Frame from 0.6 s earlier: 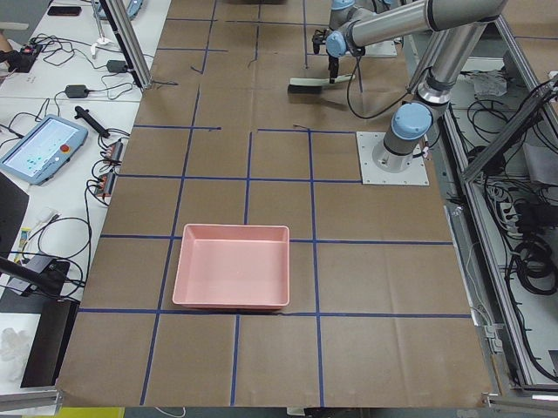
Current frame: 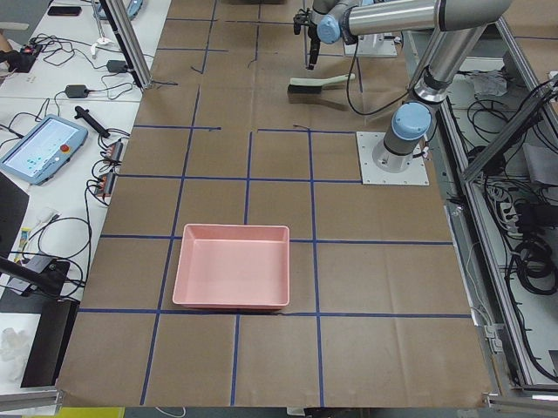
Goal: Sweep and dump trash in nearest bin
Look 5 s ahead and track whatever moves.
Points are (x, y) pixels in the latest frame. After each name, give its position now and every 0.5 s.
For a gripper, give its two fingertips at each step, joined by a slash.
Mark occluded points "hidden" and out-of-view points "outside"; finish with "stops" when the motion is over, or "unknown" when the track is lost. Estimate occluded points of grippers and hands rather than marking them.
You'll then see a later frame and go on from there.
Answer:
pale green dustpan: hidden hidden hidden hidden hidden hidden hidden hidden (232, 18) (228, 46) (228, 63)
robot's left gripper: (311, 70)/(312, 57) (290, 63)/(294, 49) (280, 61)/(284, 47) (272, 67)/(277, 52) (272, 68)/(276, 53) stops
robot's right gripper: outside outside outside outside outside outside outside outside (265, 8)/(263, 4) (256, 40)/(256, 36) (258, 66)/(258, 61)

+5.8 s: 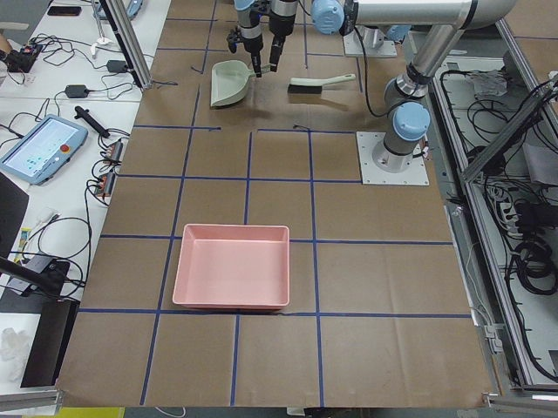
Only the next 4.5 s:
robot's right gripper: (260, 78)/(260, 73) (255, 79)/(254, 74) (253, 82)/(253, 78) (251, 83)/(251, 78) (249, 82)/(249, 76) (245, 82)/(246, 68) (244, 68)/(245, 55) (247, 39)/(247, 26) (256, 6)/outside outside

